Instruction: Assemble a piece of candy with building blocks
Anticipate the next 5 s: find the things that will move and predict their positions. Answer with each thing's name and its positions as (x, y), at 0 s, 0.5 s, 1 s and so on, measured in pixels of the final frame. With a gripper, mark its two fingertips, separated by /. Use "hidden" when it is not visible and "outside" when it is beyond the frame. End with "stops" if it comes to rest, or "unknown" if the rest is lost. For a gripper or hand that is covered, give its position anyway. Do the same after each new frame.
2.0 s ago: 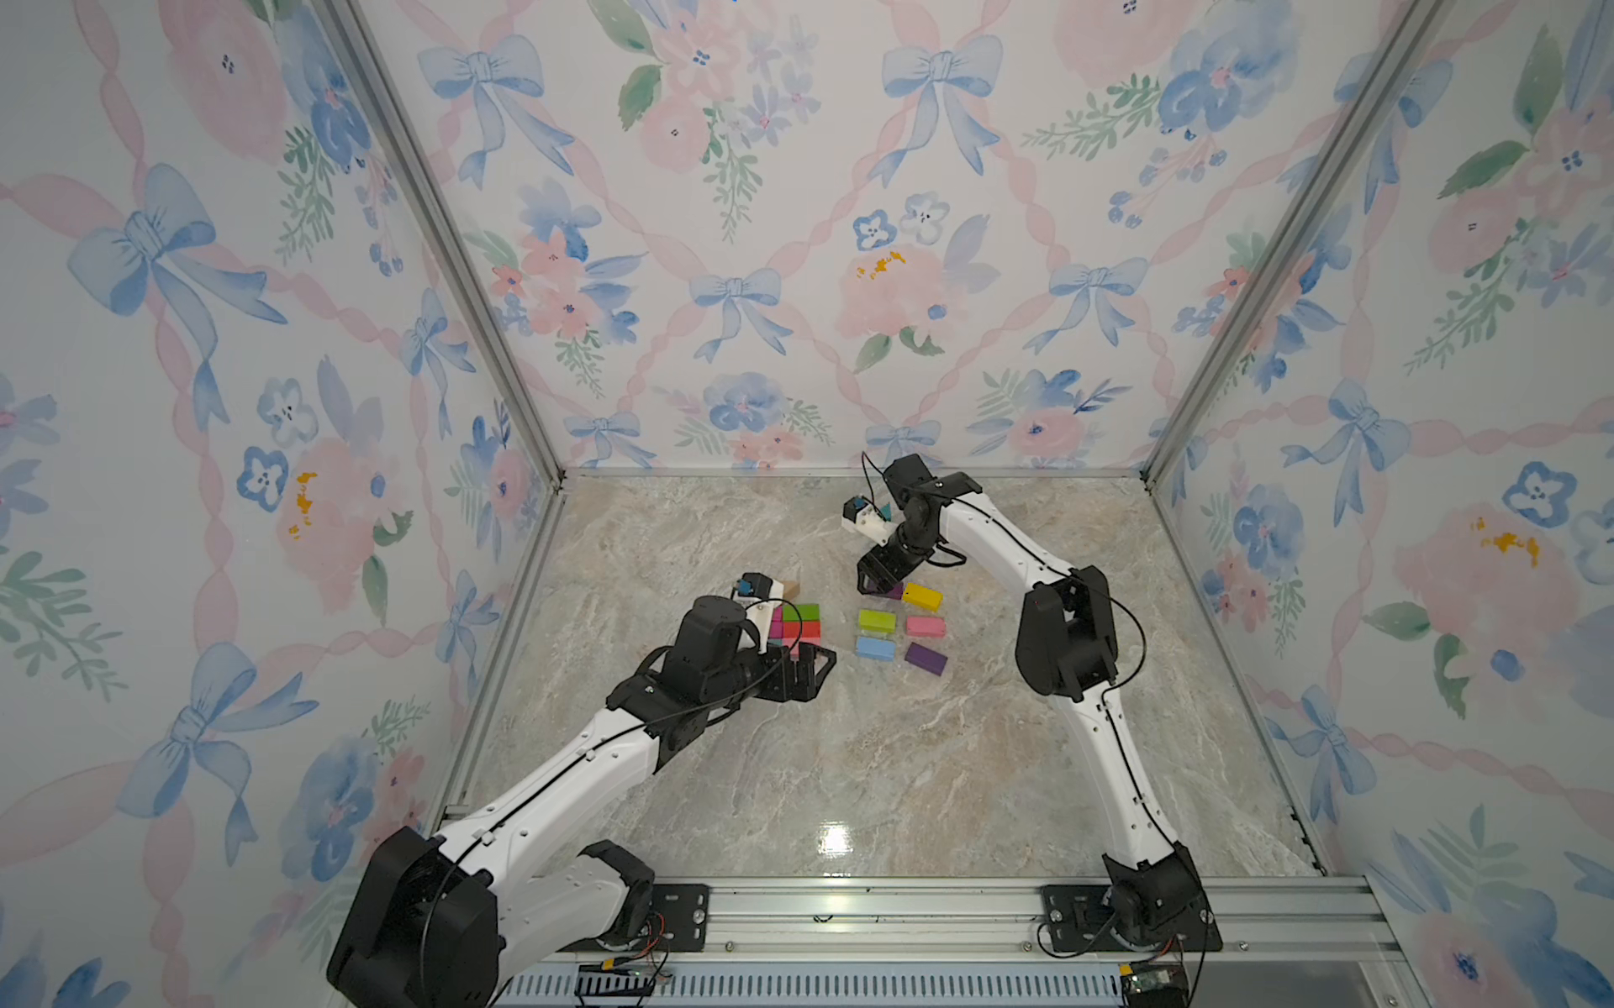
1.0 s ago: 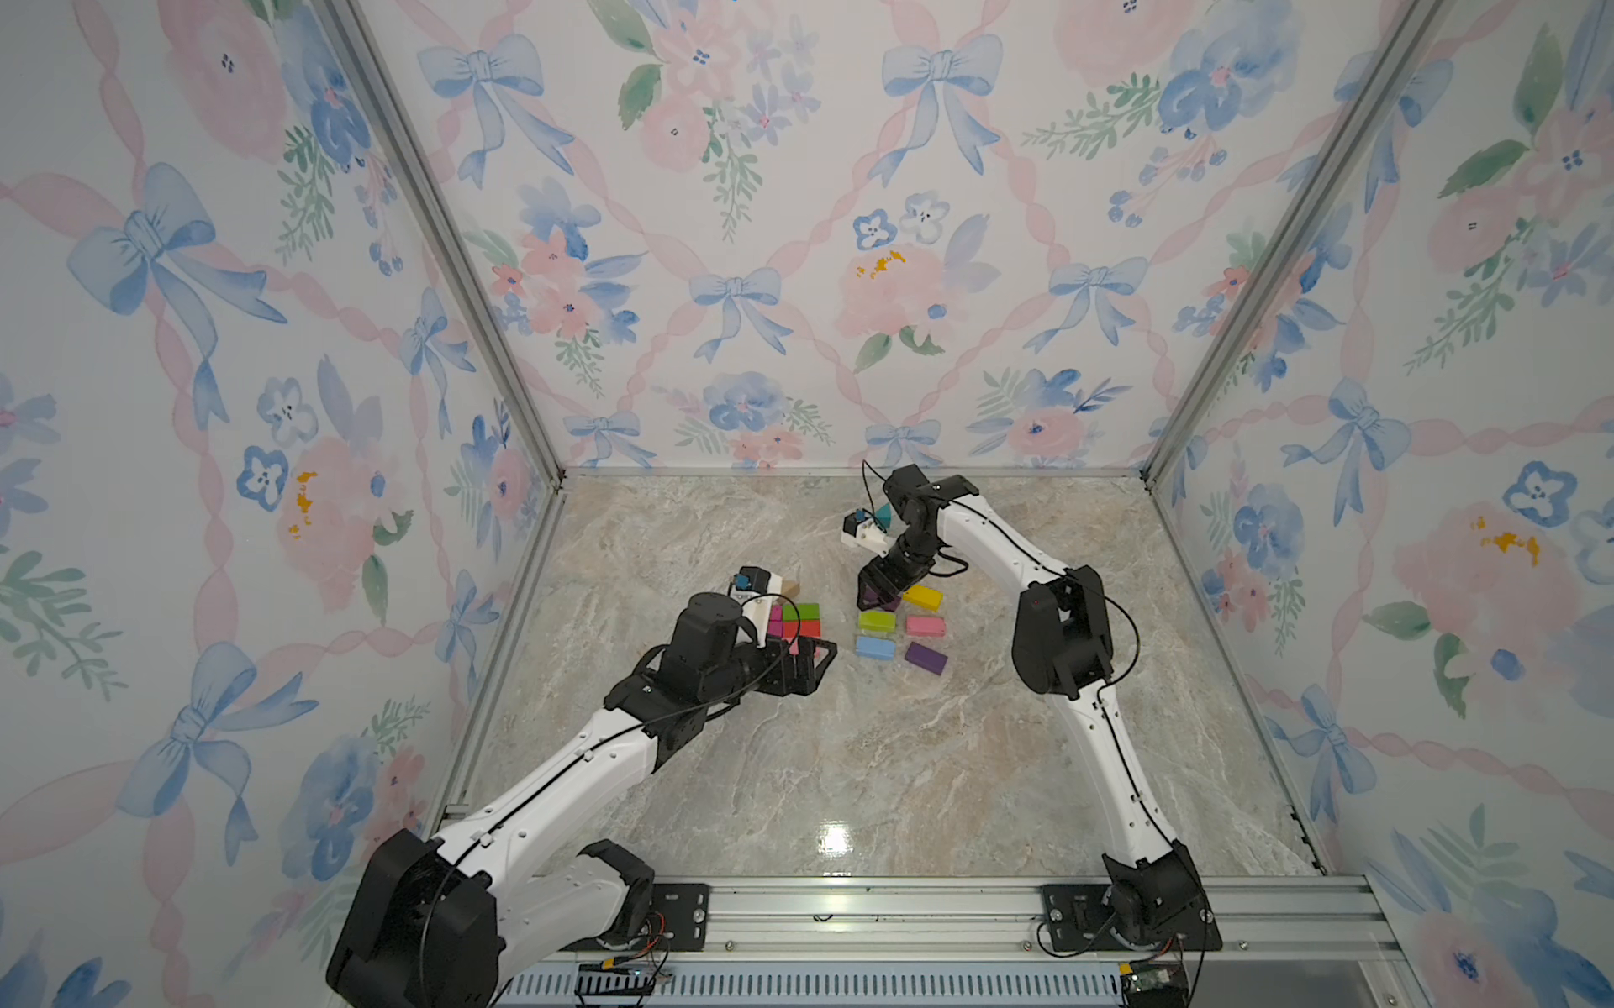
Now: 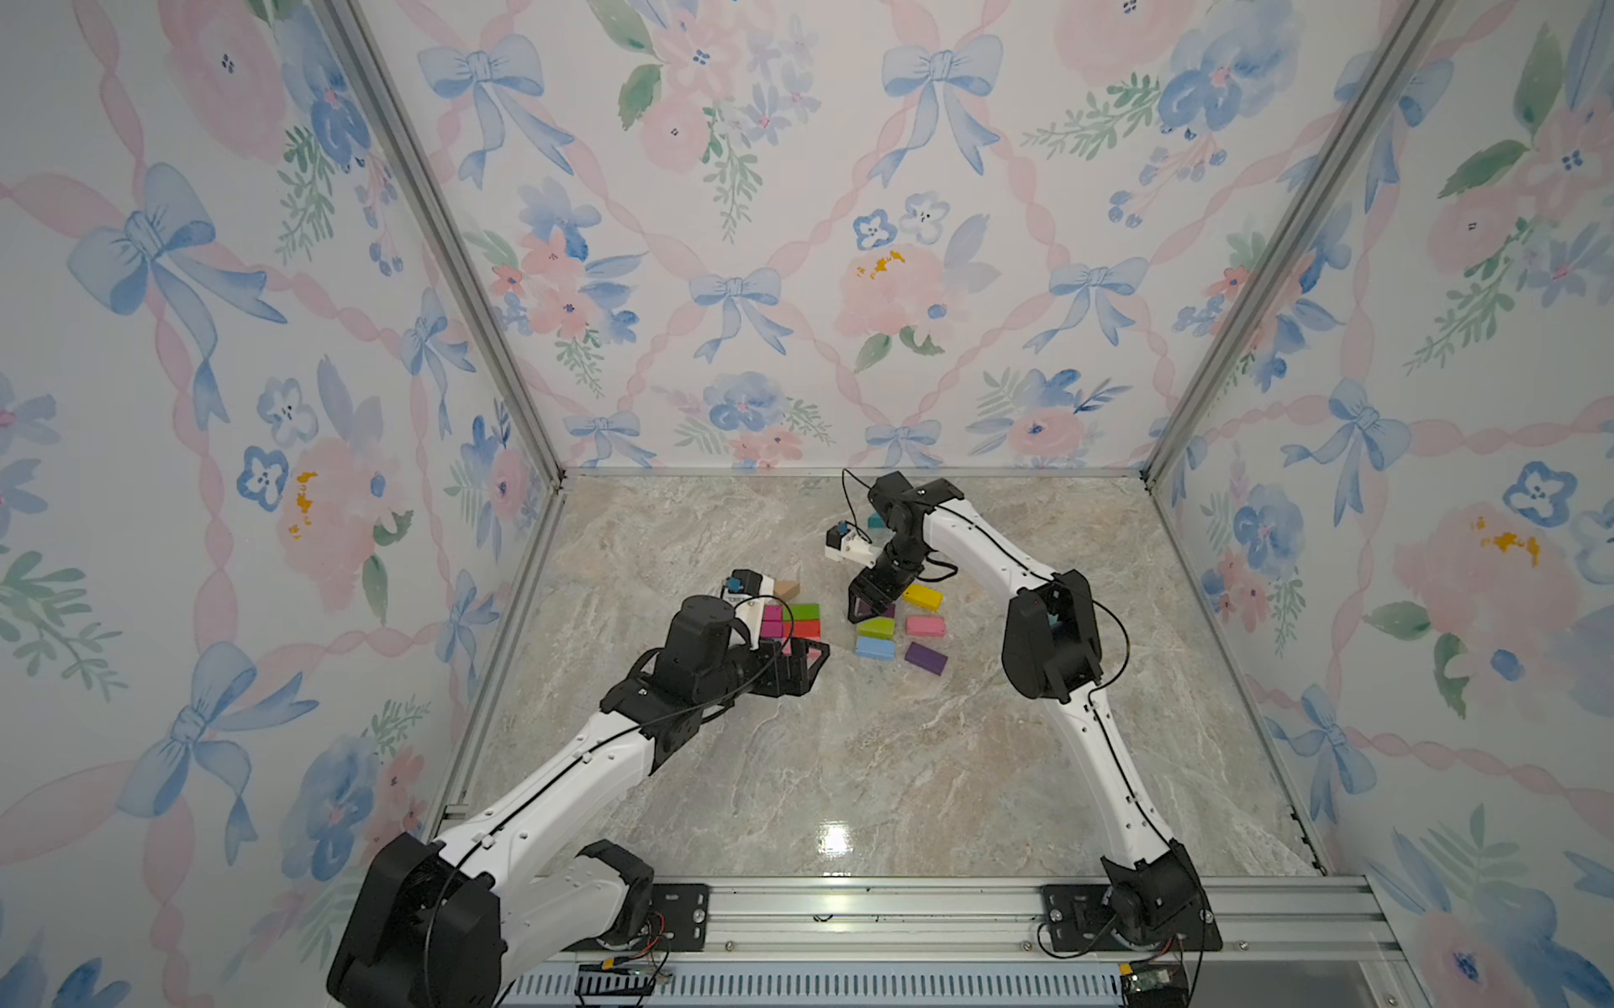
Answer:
yellow rectangular block: (923, 595) (923, 595) (923, 595) (923, 597) (923, 602) (925, 612) (923, 622) stops
robot's left gripper: (775, 645)/(827, 651) (774, 643)/(825, 648) (772, 644)/(824, 648) (774, 645)/(825, 649) (775, 645)/(826, 649) (776, 643)/(826, 647) (776, 642)/(826, 646) (776, 640)/(827, 644) (777, 640)/(827, 643) (835, 646)/(887, 638) (856, 618)/(908, 602)
robot's right gripper: (851, 622)/(869, 602) (852, 631)/(868, 611) (863, 614)/(887, 592) (893, 591)/(920, 577) (891, 595)/(912, 584) (895, 613)/(913, 603) (894, 625)/(912, 614) (895, 630)/(913, 620) (896, 612)/(924, 599) (954, 636)/(999, 638) (964, 641)/(1008, 643)

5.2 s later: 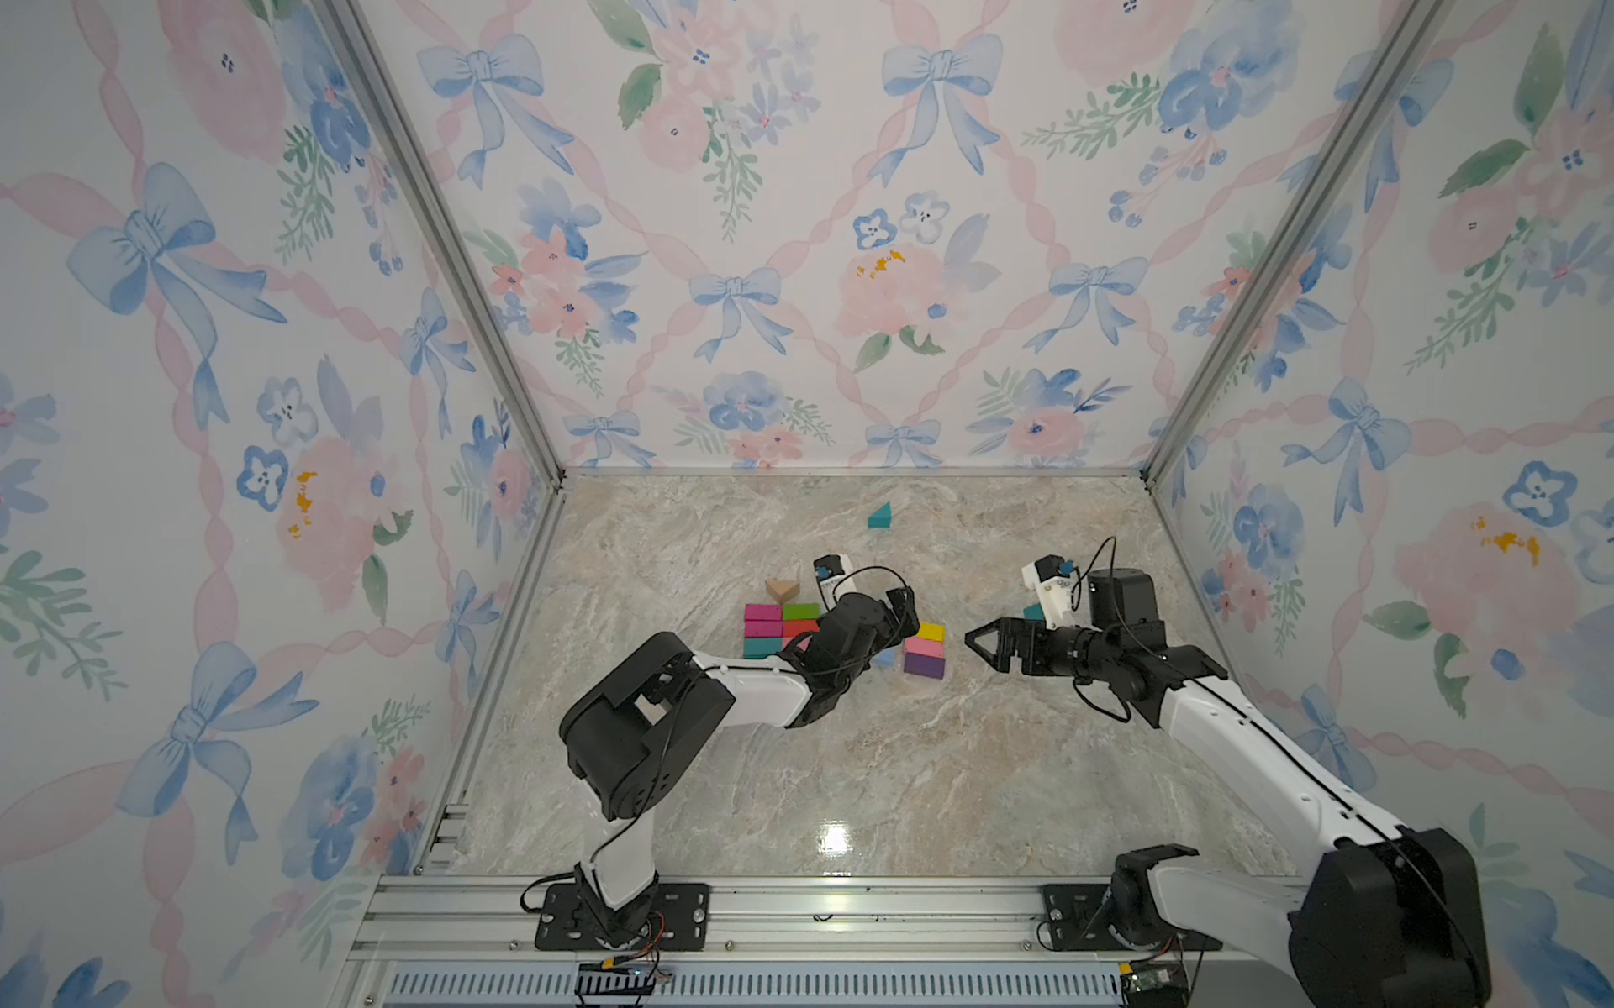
robot's left gripper: (861, 609)/(912, 592) (856, 607)/(905, 587) (853, 612)/(901, 592) (857, 613)/(903, 593) (860, 617)/(907, 597) (864, 618)/(911, 599) (870, 621)/(916, 603) (870, 621)/(917, 603) (872, 622)/(919, 604) (862, 583)/(915, 573) (889, 567)/(944, 573)
robot's right gripper: (968, 638)/(1012, 641) (970, 639)/(1013, 642) (970, 637)/(1012, 639) (972, 629)/(1014, 632) (976, 627)/(1017, 631) (981, 625)/(1022, 629) (982, 624)/(1023, 629) (984, 623)/(1024, 628) (985, 623)/(1026, 628) (992, 624)/(1034, 628) (999, 630)/(1045, 636)

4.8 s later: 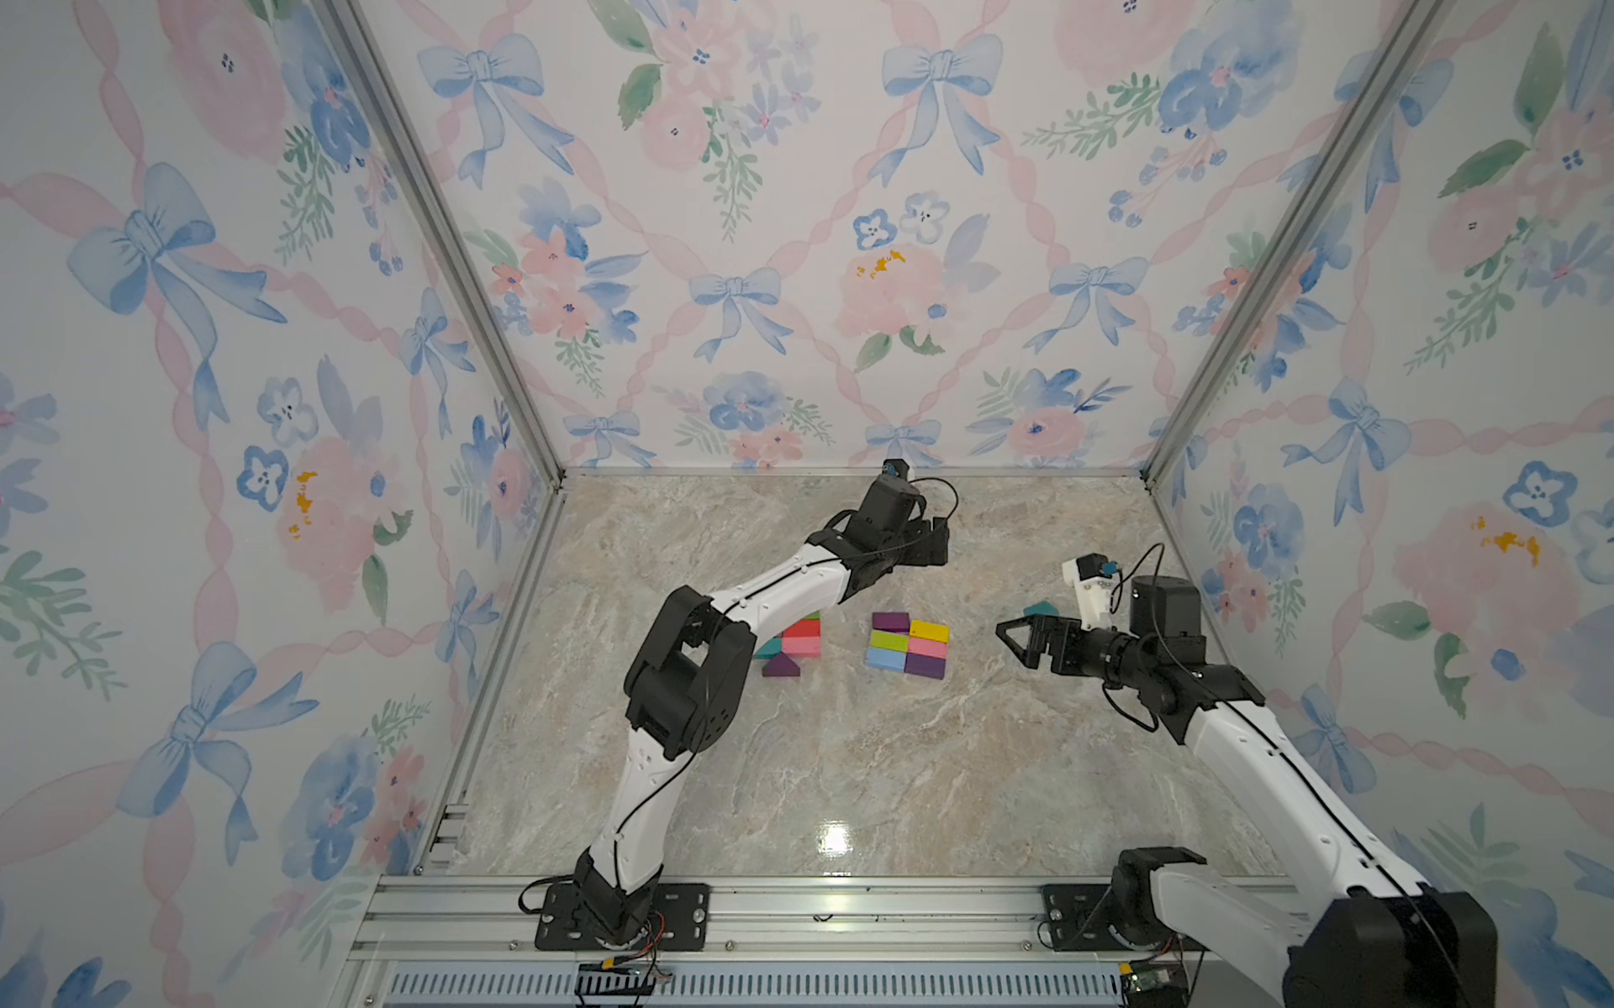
robot's left gripper: (894, 533)/(948, 535) (895, 595)/(950, 605) (908, 605)/(962, 617) (912, 609)/(965, 622) (913, 610)/(967, 623) (875, 598)/(931, 608) (849, 623)/(900, 615) (866, 619)/(913, 605) stops

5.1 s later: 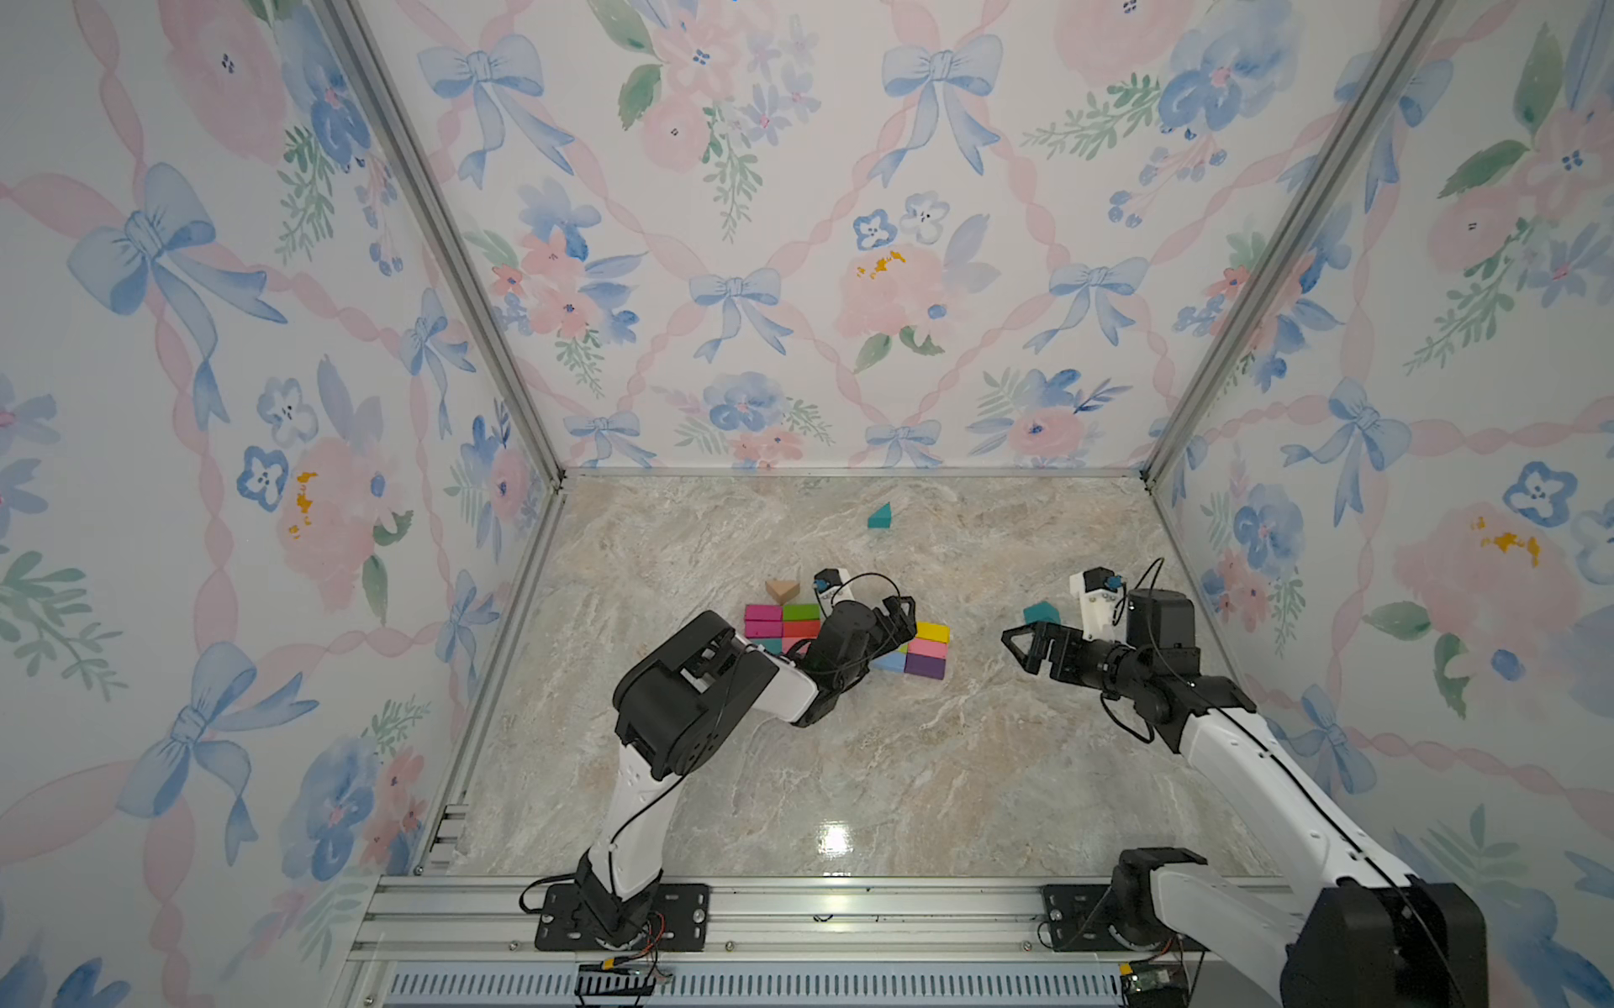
teal triangular block: (1042, 615) (1042, 615) (1042, 615) (1042, 615) (1042, 615) (1024, 655) (1012, 660) (1005, 666) hidden hidden hidden
robot's left gripper: (871, 623)/(914, 603) (873, 625)/(916, 604) (867, 602)/(914, 588) (898, 591)/(943, 595) (883, 624)/(928, 629) (869, 623)/(913, 628) (863, 624)/(908, 629) (860, 625)/(904, 630) (869, 639)/(919, 682) (870, 643)/(915, 710) (860, 646)/(902, 709)
robot's right gripper: (1005, 636)/(1053, 647) (1008, 636)/(1056, 648) (1019, 620)/(1072, 631) (1013, 599)/(1065, 607) (998, 599)/(1048, 604) (979, 647)/(1029, 647) (978, 652)/(1023, 649) (993, 654)/(1011, 653) (946, 660)/(959, 661) (879, 673)/(884, 674) (877, 676)/(879, 677)

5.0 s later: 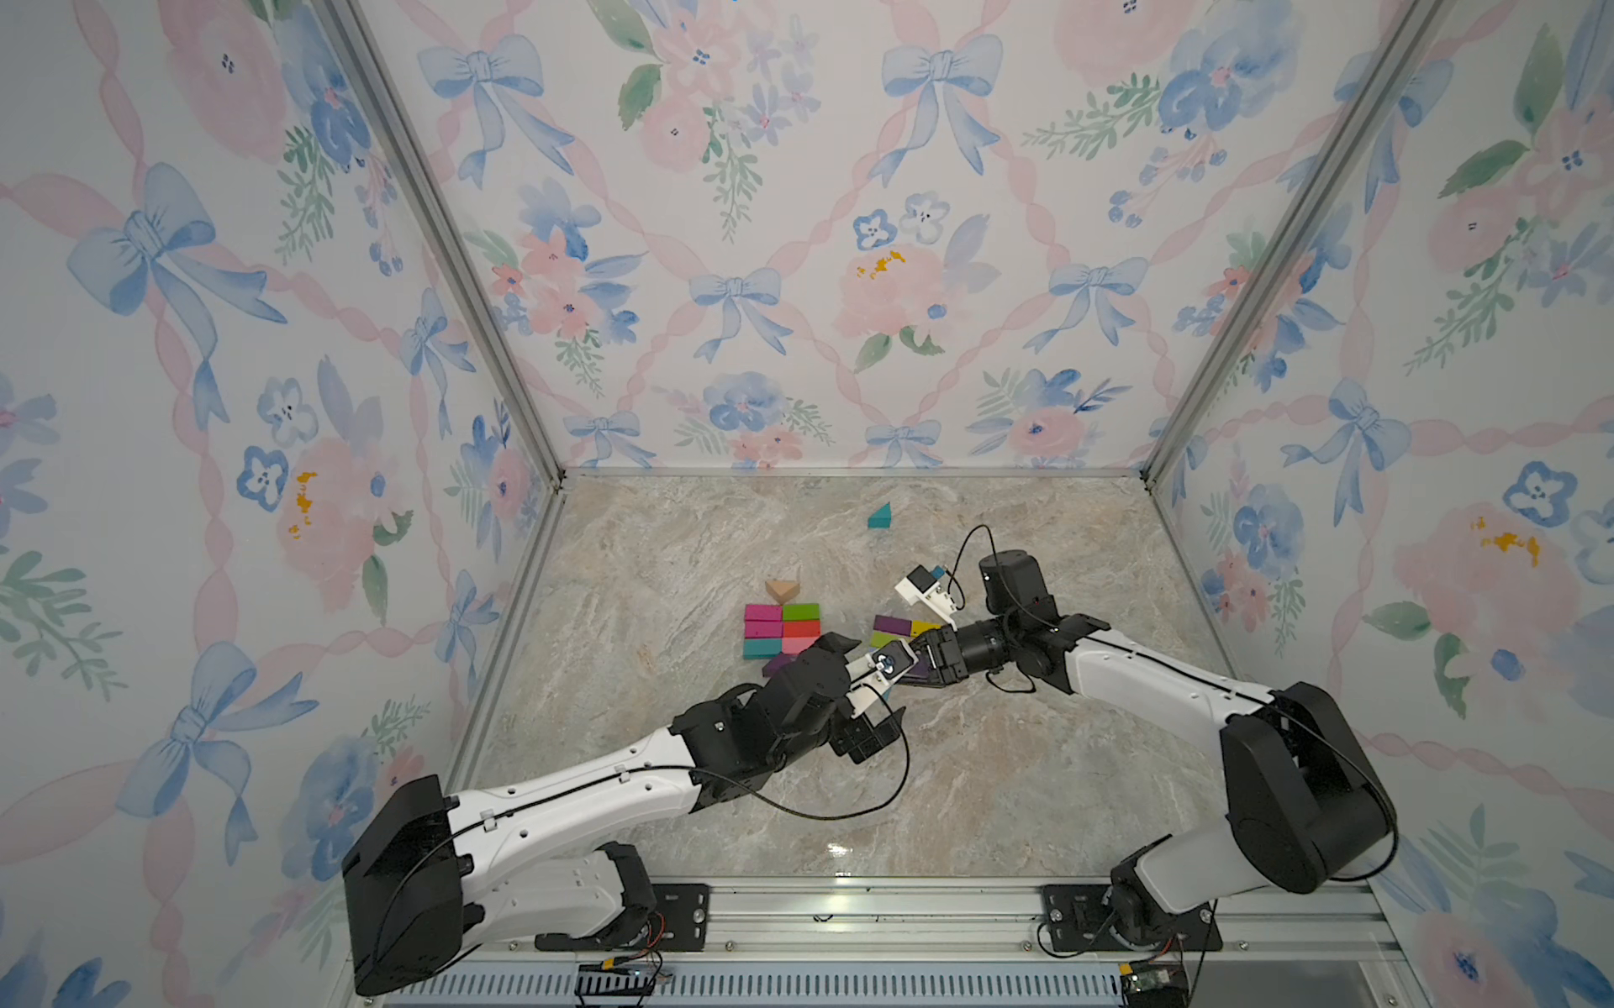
robot's left gripper: (860, 646)/(902, 709) (868, 659)/(895, 702) (871, 663)/(895, 704) (867, 662)/(892, 699) (870, 693)/(906, 712) (886, 702)/(923, 715) (882, 692)/(917, 702) (884, 694)/(920, 702) (875, 690)/(926, 700) (887, 692)/(939, 702) (907, 715)/(957, 725)
robot's right gripper: (877, 676)/(879, 678) (878, 678)/(879, 679) (881, 680)/(882, 681) (886, 676)/(889, 679) (987, 612)/(1010, 627) (1002, 623)/(1039, 632) (1013, 619)/(1051, 629) (1028, 616)/(1068, 627) (1036, 613)/(1076, 625) (1032, 628)/(1074, 639) (1029, 633)/(1074, 645)

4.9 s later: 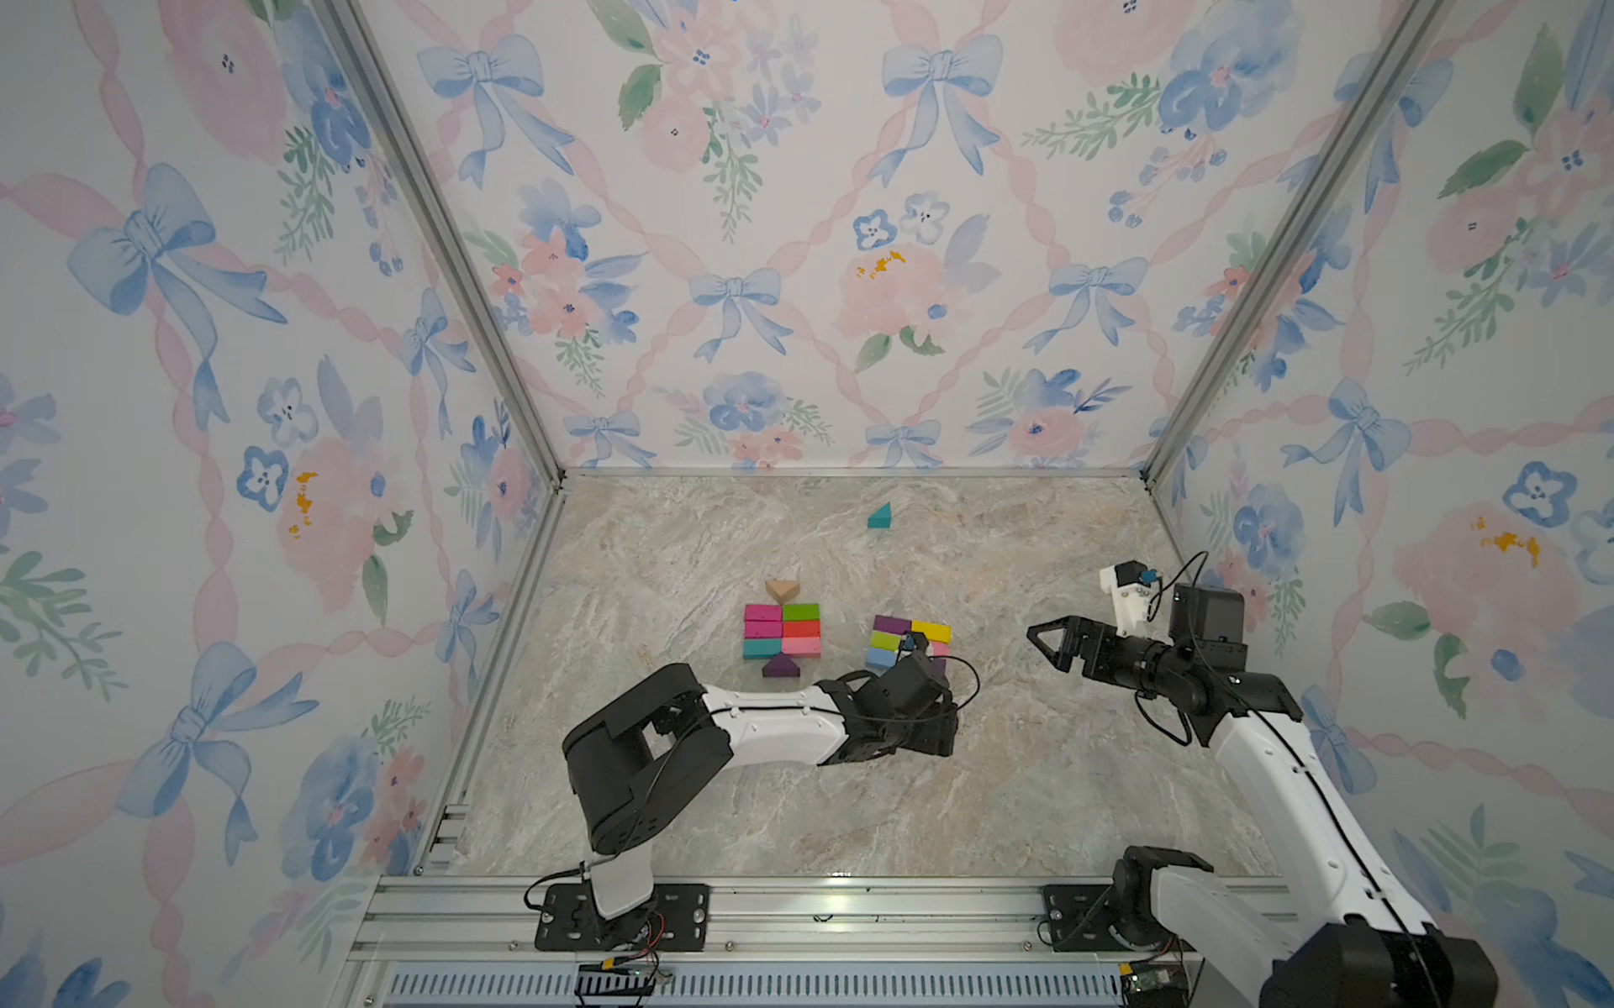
teal triangular block: (880, 517) (880, 517) (880, 517) (880, 517) (880, 517) (880, 517) (880, 517) (880, 517) (881, 517) (884, 524) (900, 552)
robot's left gripper: (906, 715)/(957, 725) (909, 710)/(959, 718) (905, 700)/(955, 707) (905, 698)/(953, 705) (880, 646)/(934, 655) (824, 571)/(880, 575) (814, 570)/(869, 573) (790, 578)/(846, 579) (775, 583)/(830, 582) (766, 588)/(820, 585) (761, 590)/(814, 587)
robot's right gripper: (1029, 633)/(1074, 645) (1027, 635)/(1072, 648) (1027, 636)/(1071, 649) (1027, 636)/(1071, 649) (981, 595)/(1028, 598) (903, 542)/(947, 542) (874, 506)/(915, 511) (865, 498)/(898, 511) (870, 505)/(893, 513) (875, 510)/(891, 515) (896, 541)/(911, 546)

